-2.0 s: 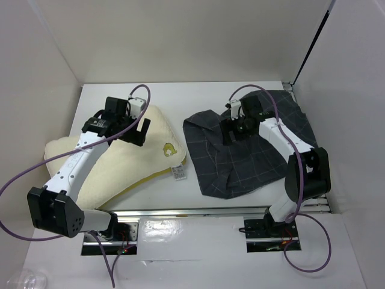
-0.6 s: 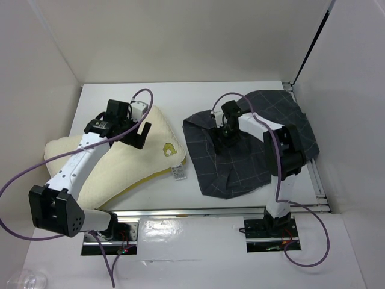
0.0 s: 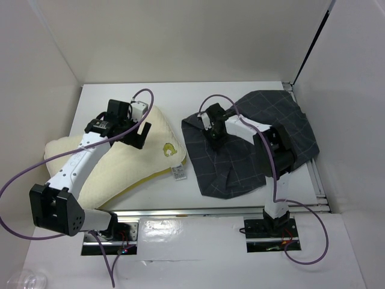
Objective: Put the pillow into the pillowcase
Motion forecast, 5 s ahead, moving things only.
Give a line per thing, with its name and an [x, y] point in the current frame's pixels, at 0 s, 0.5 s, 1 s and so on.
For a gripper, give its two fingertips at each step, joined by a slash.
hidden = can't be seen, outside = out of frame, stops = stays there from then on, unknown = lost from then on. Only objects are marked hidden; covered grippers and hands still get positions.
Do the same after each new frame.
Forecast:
dark checked pillowcase: [249, 143] [248, 137] stops
robot's left gripper: [125, 135]/[143, 143] [126, 135]/[143, 144] [126, 136]/[144, 145] [126, 135]/[144, 145] [127, 136]/[144, 145] [128, 136]/[145, 145] [131, 140]/[146, 151] [131, 147]/[141, 163] [127, 134]/[137, 149] [131, 142]/[141, 153] [136, 148]/[136, 148]
robot's right gripper: [214, 150]/[218, 148] [216, 144]/[216, 144] [208, 133]/[208, 133] [214, 140]/[214, 140] [213, 143]/[215, 141] [215, 140]/[215, 140] [214, 130]/[214, 130] [215, 134]/[215, 134] [216, 134]/[216, 134] stops

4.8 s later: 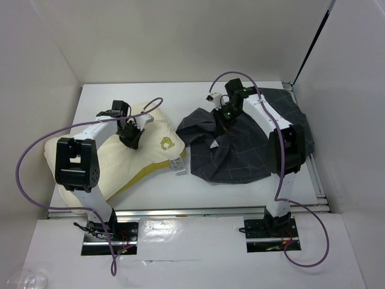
cream pillow with yellow edge: [116, 156] [117, 159] [129, 166] [140, 165] [147, 166] [154, 167] [157, 158] [152, 152] [151, 146] stops
dark checked pillowcase: [247, 137] [247, 136] [249, 134] [249, 133] [249, 132] [250, 132] [251, 131] [251, 130] [251, 126] [251, 121] [251, 119]
robot's left gripper: [137, 148]/[137, 148] [133, 150]/[133, 150] [139, 159]/[139, 159] [151, 161]/[151, 161] [161, 162]/[161, 162] [168, 162]/[168, 162] [171, 149]/[171, 149] [166, 143]/[166, 143] [167, 142]/[167, 142] [164, 133]/[167, 137] [153, 128]/[162, 140]
robot's right gripper: [218, 135]/[218, 135] [218, 133]/[218, 133] [216, 119]/[216, 119] [212, 120]/[212, 120] [214, 121]/[214, 121] [214, 121]/[214, 121] [214, 132]/[214, 132] [214, 133]/[214, 133] [209, 138]/[212, 136] [209, 140]/[215, 135] [216, 140]/[222, 135]

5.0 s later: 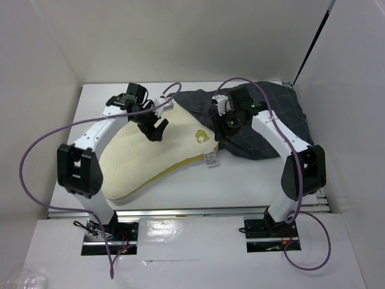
cream pillow with yellow edge: [149, 146] [149, 146] [150, 146] [151, 145] [151, 143] [147, 128] [147, 125] stops
robot's left gripper: [153, 128]/[162, 140] [162, 152]/[166, 171] [171, 152]/[175, 171] [175, 154]/[178, 162] [175, 153]/[175, 153] [170, 134]/[170, 134] [167, 132]/[167, 132] [166, 131]/[166, 131] stops
robot's right gripper: [216, 140]/[222, 135] [222, 135]/[229, 132] [222, 134]/[229, 132] [222, 135]/[229, 132] [222, 136]/[229, 133] [223, 139]/[229, 137] [214, 141]/[219, 142] [204, 130]/[209, 134] [201, 127]/[207, 131] [200, 127]/[210, 133] [196, 128]/[205, 133]

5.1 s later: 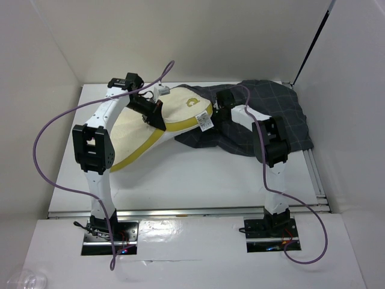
cream pillow with yellow edge: [146, 123] [147, 123] [148, 124] [150, 124] [148, 126] [147, 124] [151, 119] stops
dark checked pillowcase: [248, 117] [248, 117] [249, 117] [251, 117] [252, 118] [252, 118] [254, 120] [253, 121] [254, 123] stops
robot's left gripper: [166, 129]/[166, 129] [167, 129]/[167, 129] [168, 129]/[168, 129] [169, 129]/[169, 129] [167, 141]/[167, 141] [165, 137]/[165, 137] [169, 137]/[169, 137] [169, 141]/[169, 141] stops
robot's right gripper: [195, 127]/[204, 132] [198, 128]/[198, 128] [209, 130]/[209, 130] [216, 131]/[216, 131] [215, 131]/[215, 131] [215, 130]/[215, 130] [198, 134]/[198, 134] [191, 140]/[193, 140] [194, 130]/[201, 130] [208, 116]/[216, 115] [214, 118]/[222, 117]

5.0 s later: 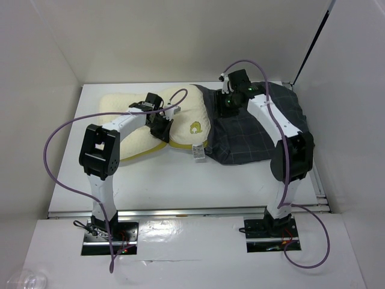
dark checked pillowcase: [256, 123] [256, 123] [256, 123] [254, 123] [248, 122] stops
robot's left gripper: [167, 142]/[167, 142] [167, 142]/[167, 142] [166, 142]/[166, 142] [166, 142]/[166, 142] [166, 142]/[166, 142] [162, 140]/[171, 144] [156, 138]/[168, 147] [164, 140]/[173, 159] [162, 146]/[169, 166] [160, 152]/[163, 171] [164, 143]/[168, 159]
robot's right gripper: [214, 118]/[222, 117] [208, 121]/[216, 120] [204, 120]/[212, 120] [200, 122]/[200, 122] [179, 119]/[179, 119] [197, 127]/[202, 127] [206, 113]/[212, 112] [206, 136]/[215, 126] [206, 133]/[218, 122] [206, 137]/[218, 126] [207, 144]/[218, 131]

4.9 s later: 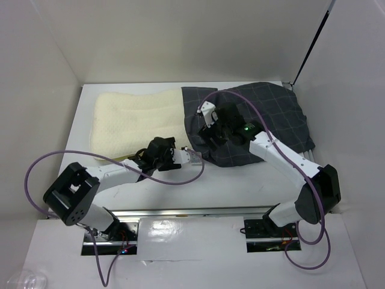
cream pillow with yellow edge: [149, 123] [149, 121] [149, 117] [149, 116] [150, 118] [150, 119] [150, 122] [147, 134] [145, 139] stops
dark checked pillowcase: [247, 124] [248, 122] [249, 120] [248, 119] [246, 120] [245, 121] [243, 123] [236, 139] [236, 147] stops
robot's left gripper: [164, 142]/[168, 159] [170, 147]/[170, 147] [172, 132]/[172, 132] [173, 127]/[173, 127] [172, 127]/[172, 127] [175, 126]/[175, 126] [178, 127]/[178, 127] [169, 159]/[169, 159] [155, 151]/[162, 159] [147, 118]/[157, 124] [150, 103]/[160, 110]
robot's right gripper: [207, 143]/[219, 131] [214, 146]/[225, 134] [220, 153]/[230, 139] [204, 142]/[218, 134] [205, 134]/[205, 134] [181, 129]/[181, 129] [187, 151]/[194, 147] [208, 111]/[217, 108] [200, 105]/[210, 103] [190, 108]/[199, 106] [192, 113]/[201, 110]

